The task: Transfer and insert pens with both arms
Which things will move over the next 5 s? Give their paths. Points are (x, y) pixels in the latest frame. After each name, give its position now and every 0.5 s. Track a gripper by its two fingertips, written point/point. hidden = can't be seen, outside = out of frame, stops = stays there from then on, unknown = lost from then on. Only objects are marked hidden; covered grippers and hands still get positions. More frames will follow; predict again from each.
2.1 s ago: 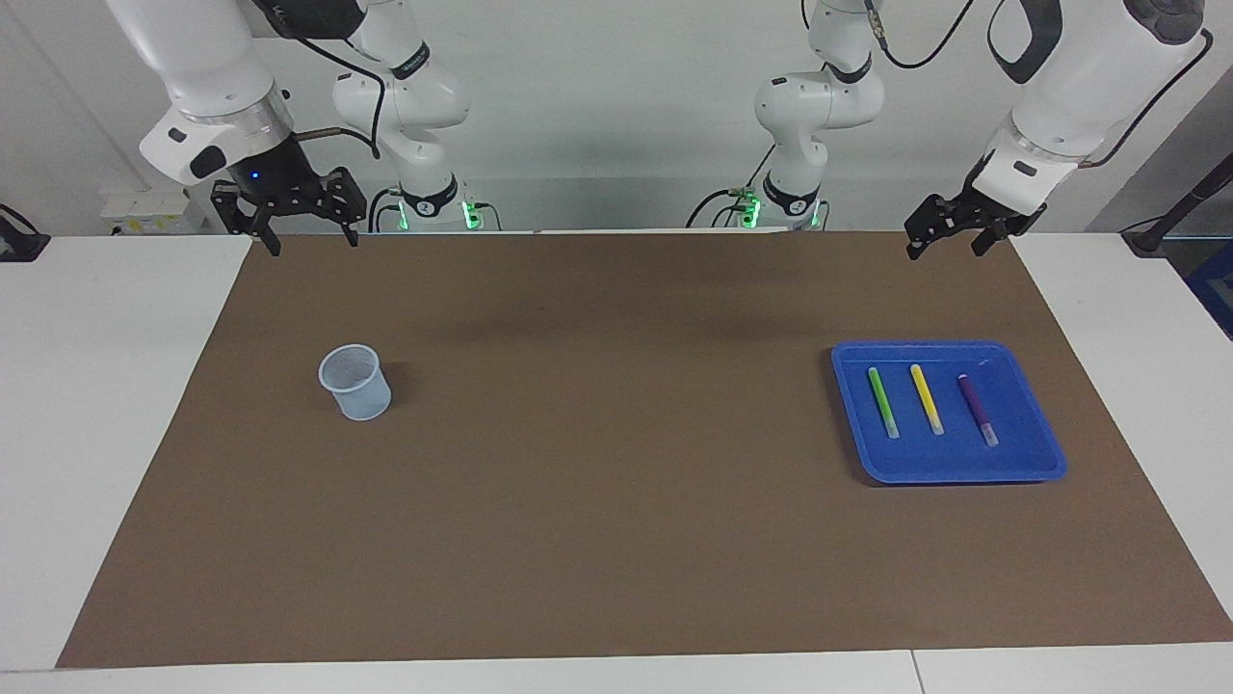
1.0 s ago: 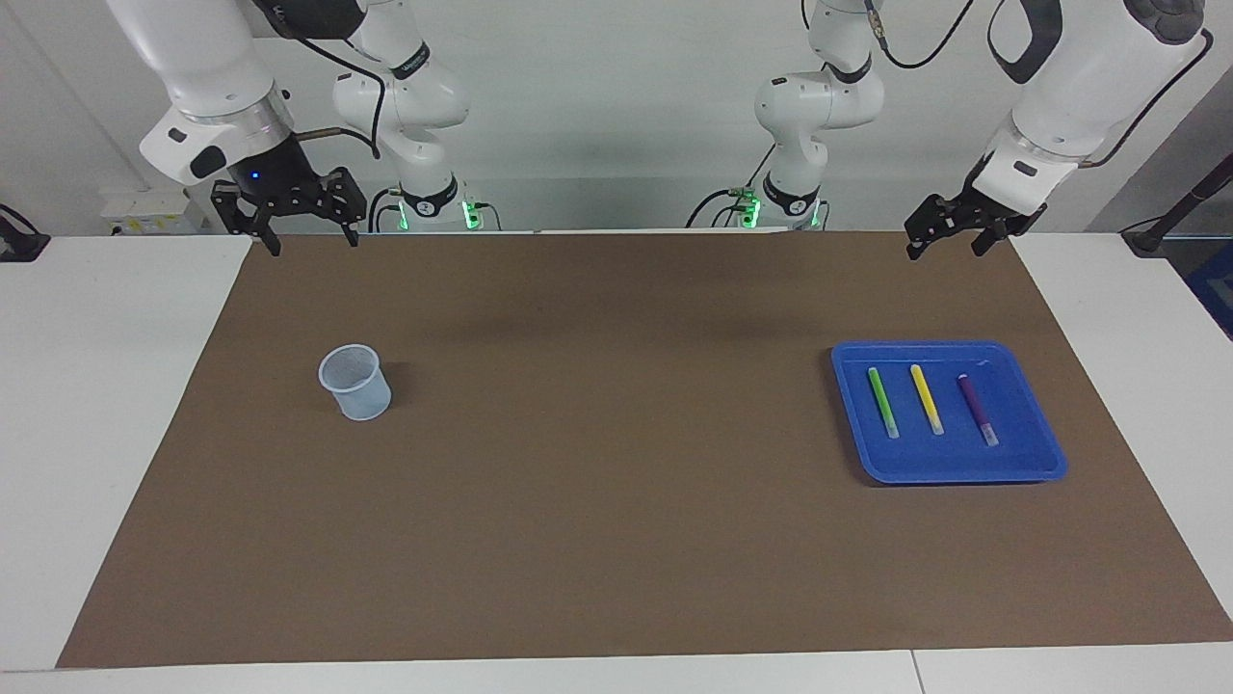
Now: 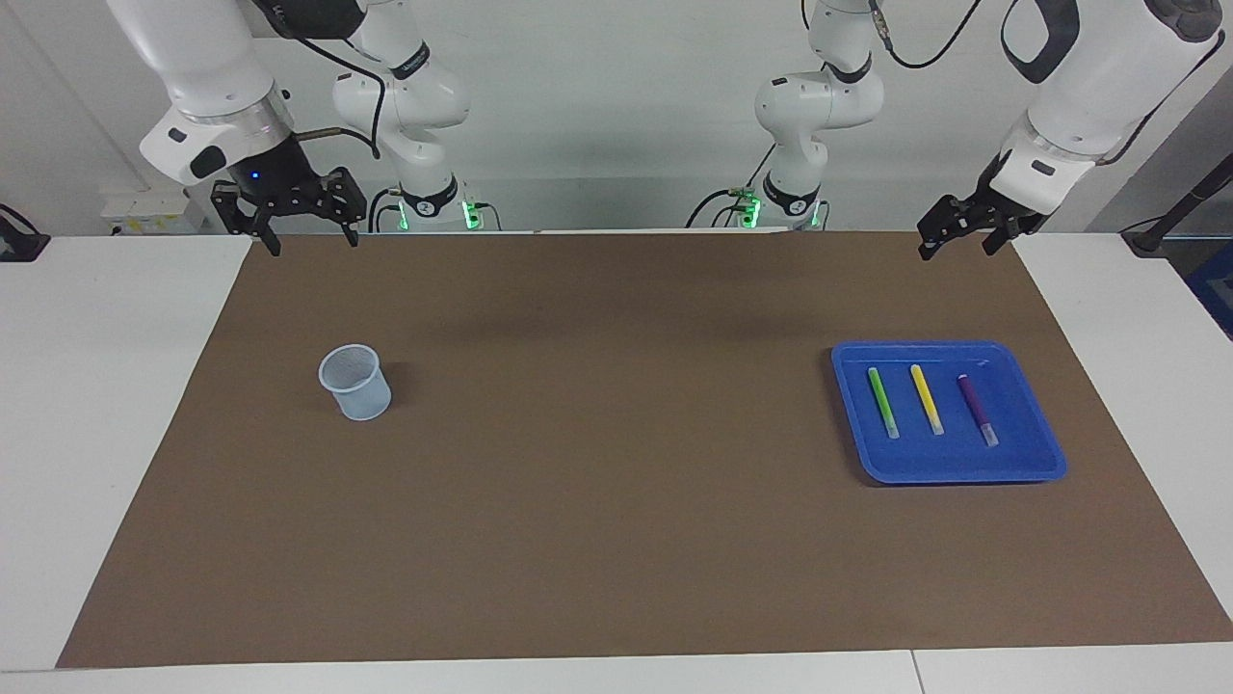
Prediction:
robot's left gripper: (927, 254)/(987, 249) (934, 258)/(994, 252) (935, 267)/(995, 261) (929, 285)/(987, 278) (916, 308)/(972, 301) (914, 335)/(967, 327) (904, 372)/(954, 364) (889, 409)/(937, 401) (883, 419)/(926, 413) (878, 425)/(918, 419) (891, 423)/(902, 422)
robot's right gripper: (280, 251)/(352, 243) (280, 251)/(352, 243) (280, 251)/(352, 243) (280, 251)/(352, 243) (280, 251)/(352, 243) (280, 251)/(352, 243) (280, 251)/(352, 243) (280, 251)/(352, 243) (278, 249)/(350, 241) (285, 247)/(358, 238) (371, 296)/(436, 280)

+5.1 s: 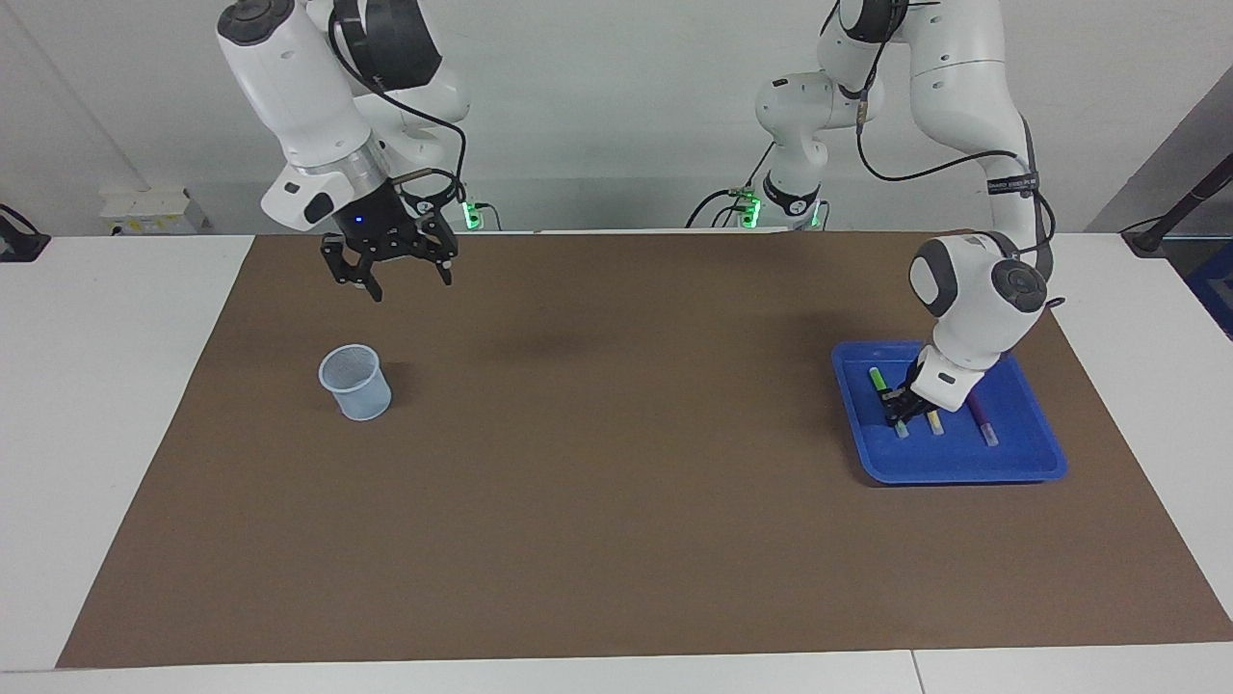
green pen: (888, 403) (886, 397) (889, 377) (895, 348) (878, 319) (850, 295) (811, 275) (781, 262) (775, 254) stops
robot's left gripper: (892, 423)/(901, 422) (890, 421)/(898, 419) (892, 401)/(900, 399) (907, 371)/(915, 368) (893, 338)/(897, 332) (864, 315)/(864, 308) (830, 290)/(828, 282) (790, 278)/(788, 270) stops
robot's right gripper: (386, 298)/(450, 283) (456, 295)/(513, 283) (506, 294)/(557, 288) (529, 308)/(575, 307) (564, 301)/(604, 303) (588, 293)/(629, 293) (677, 259)/(719, 246) (710, 241)/(753, 222) (730, 252)/(772, 237) (749, 248)/(773, 238) (753, 248)/(770, 241)

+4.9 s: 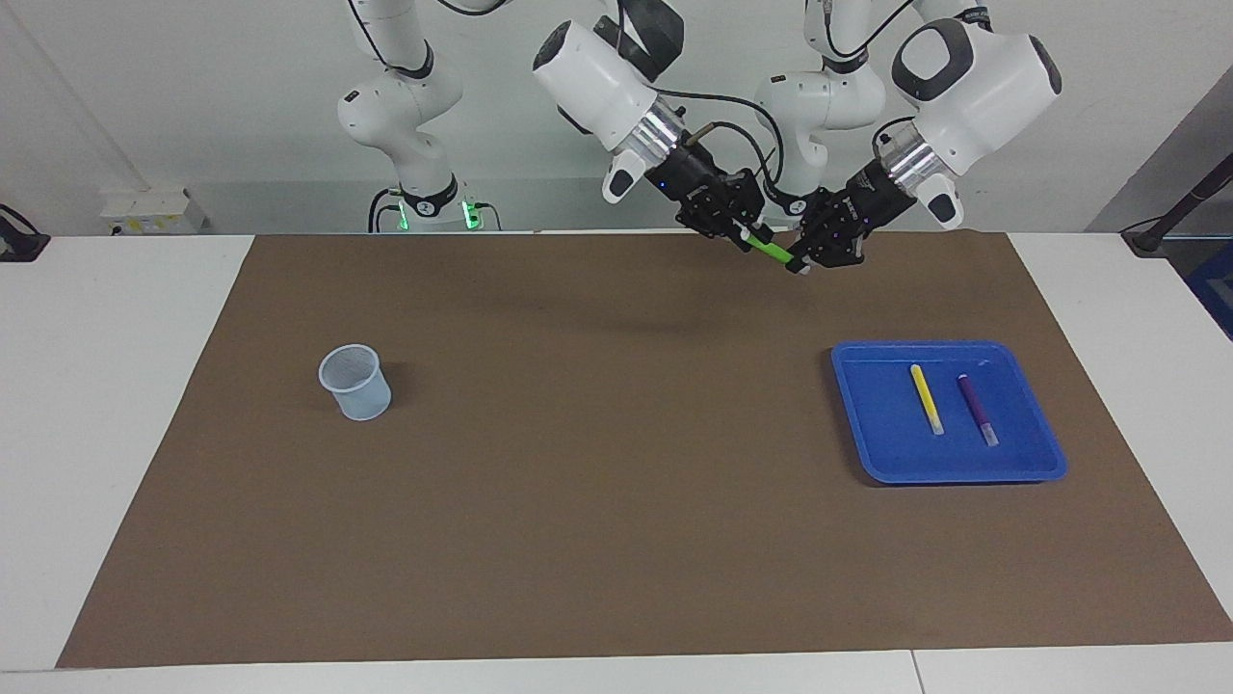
green pen: (774, 253) (780, 253) (780, 258) (745, 276) (631, 304) (472, 325) (357, 340) (344, 356) (354, 374) stops
robot's left gripper: (791, 270)/(788, 262) (796, 270)/(792, 262) (797, 277)/(786, 249) (814, 282)/(797, 240) (844, 281)/(850, 253) (882, 280)/(911, 263) (910, 307)/(953, 296) (915, 356)/(960, 348) (917, 388)/(964, 383) (915, 409)/(959, 405) (915, 413)/(948, 411)
robot's right gripper: (753, 248)/(771, 241) (755, 251)/(765, 247) (756, 252)/(765, 249) (730, 274)/(741, 269) (625, 315)/(636, 311) (454, 327)/(466, 321) (338, 339)/(349, 332) (343, 354)/(354, 347) (341, 366)/(369, 348) (358, 368)/(409, 336) (403, 358)/(458, 331)

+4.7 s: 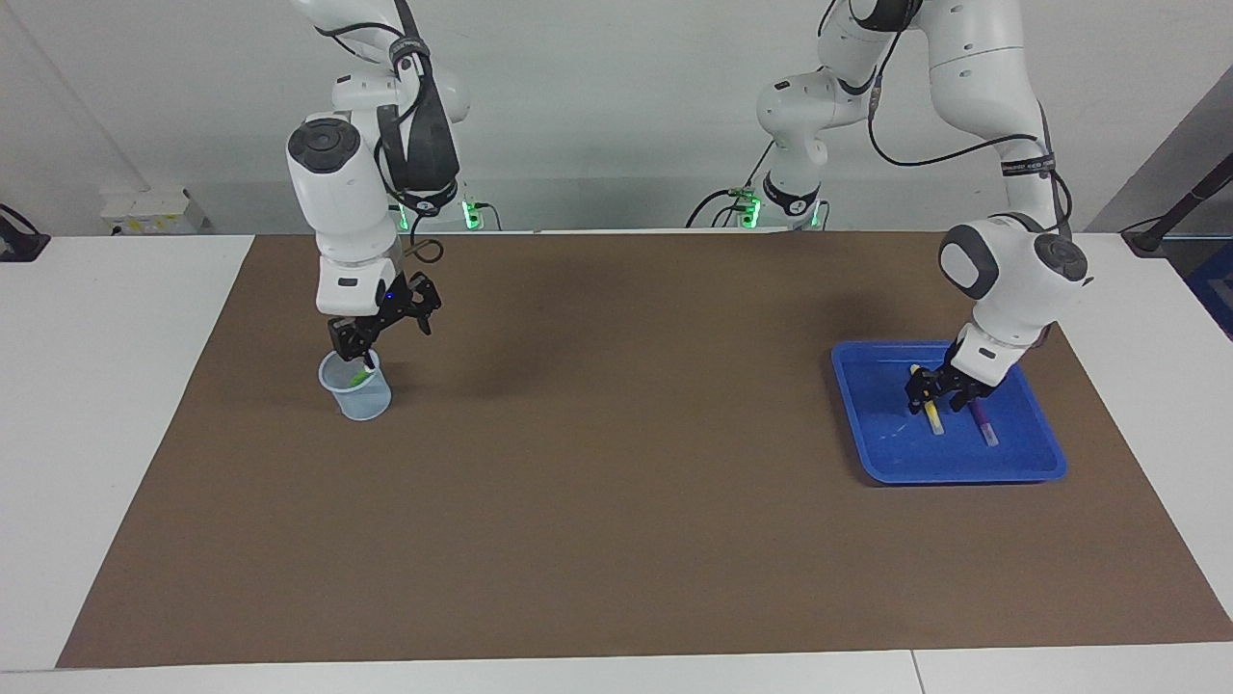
yellow pen: (927, 399) (928, 399) (929, 399) (934, 388) (936, 364) (923, 335) (890, 302) (849, 267) (813, 243) (780, 235) (777, 231)
robot's left gripper: (916, 411)/(955, 408) (917, 414)/(946, 412) (931, 414)/(939, 413) (932, 404)/(940, 404) (944, 382)/(952, 380) (931, 352)/(937, 348) (906, 320)/(908, 313) (859, 283)/(858, 276) (826, 257)/(823, 249) (792, 249)/(788, 241) (791, 245)/(786, 237)
robot's right gripper: (371, 366)/(423, 335) (422, 352)/(477, 329) (452, 341)/(506, 325) (469, 335)/(522, 322) (478, 331)/(529, 321) (500, 327)/(548, 315) (541, 309)/(585, 298) (611, 286)/(655, 274) (665, 253)/(709, 240) (696, 231)/(740, 212) (723, 219)/(765, 197)

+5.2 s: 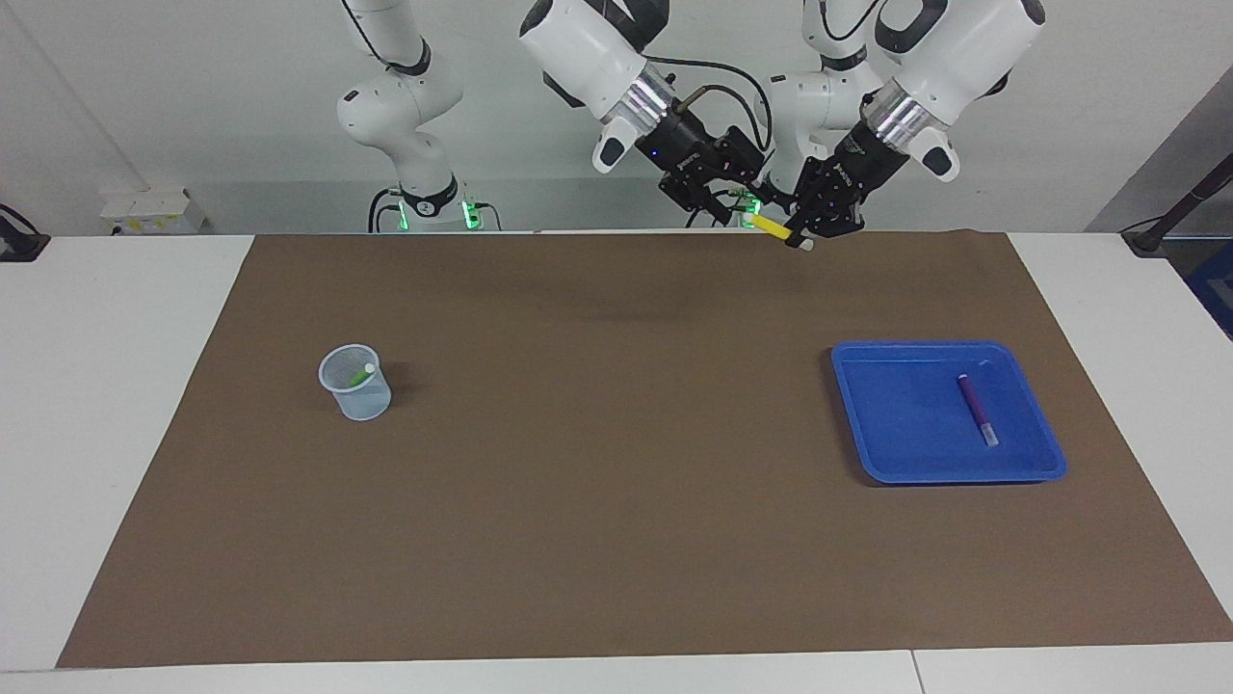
yellow pen: (776, 231) (776, 229) (775, 229) (774, 229) (776, 231) (734, 258) (604, 284) (414, 298) (349, 330) (351, 361) (354, 384)
robot's left gripper: (791, 245)/(786, 237) (789, 243)/(784, 235) (788, 242)/(784, 235) (789, 243)/(784, 235) (793, 248)/(783, 231) (804, 254)/(781, 215) (839, 249)/(838, 222) (883, 246)/(911, 233) (928, 282)/(966, 274) (948, 327)/(990, 323) (962, 376)/(1006, 375)
robot's right gripper: (730, 220)/(770, 200) (738, 227)/(768, 213) (745, 226)/(764, 217) (750, 226)/(758, 222) (749, 227)/(758, 223) (721, 253)/(730, 248) (607, 294)/(618, 290) (405, 303)/(416, 298) (345, 332)/(356, 326) (349, 355)/(359, 350) (332, 361)/(383, 334)

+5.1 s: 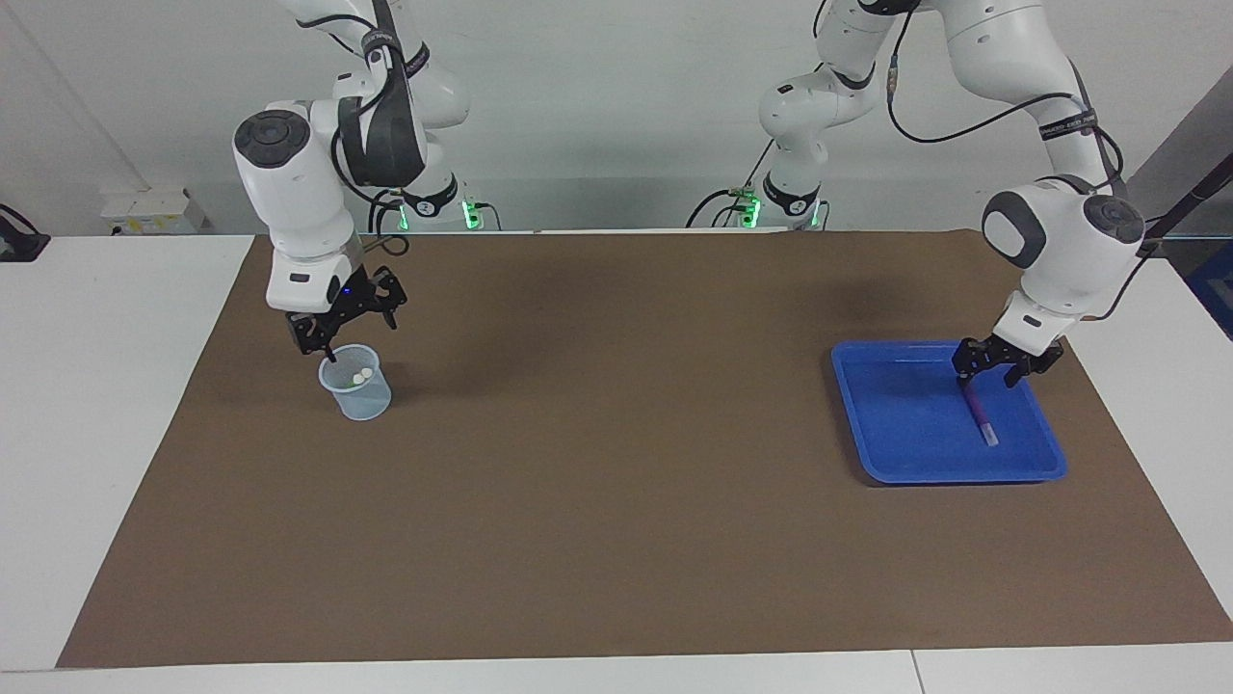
purple pen: (977, 409) (977, 409) (978, 409) (981, 409) (981, 406) (973, 388) (951, 346) (921, 312) (876, 278) (817, 246) (782, 214)
robot's left gripper: (965, 384)/(1009, 383) (962, 410)/(1005, 410) (961, 417)/(1000, 417) (984, 418)/(994, 418) (981, 417)/(991, 417) (974, 400)/(984, 399) (951, 356)/(958, 352) (928, 326)/(930, 320) (881, 286)/(880, 279) (825, 259)/(822, 251) (787, 224)/(785, 216)
robot's right gripper: (335, 358)/(390, 329) (428, 332)/(485, 306) (497, 315)/(553, 294) (523, 307)/(578, 292) (521, 308)/(576, 293) (518, 311)/(574, 293) (519, 311)/(574, 293) (525, 308)/(578, 294) (534, 303)/(585, 293) (570, 291)/(620, 281) (652, 262)/(701, 248)

